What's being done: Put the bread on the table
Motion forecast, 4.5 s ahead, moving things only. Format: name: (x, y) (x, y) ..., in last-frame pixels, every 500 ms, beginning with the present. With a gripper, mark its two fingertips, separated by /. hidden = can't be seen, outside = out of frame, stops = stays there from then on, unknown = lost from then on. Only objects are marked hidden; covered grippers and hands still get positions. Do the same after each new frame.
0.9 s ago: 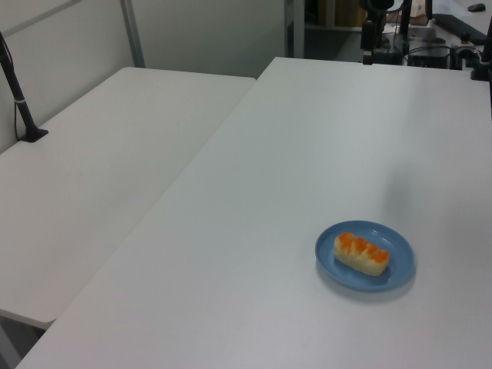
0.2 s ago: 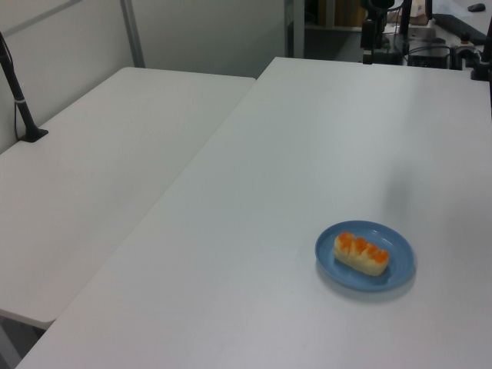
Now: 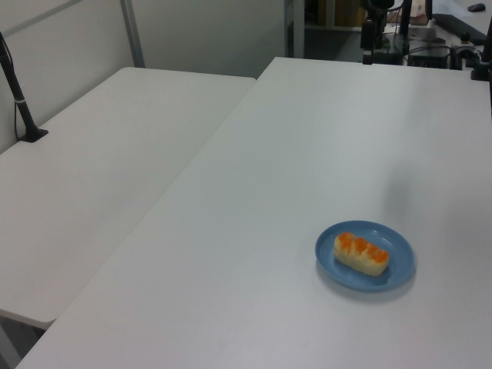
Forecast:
bread loaf with orange top: (361, 254) (361, 254) (361, 254) (361, 254) (361, 255) (361, 254) (360, 233) (348, 182) (332, 173) (324, 181)
gripper: (377, 51)/(369, 65) (370, 62)/(363, 78) (355, 111)/(346, 131) (356, 186)/(339, 211) (360, 232)/(340, 259) (363, 248)/(348, 271) (360, 232)/(354, 244) (347, 171)/(344, 181) (331, 169)/(328, 180) (318, 149)/(311, 170)

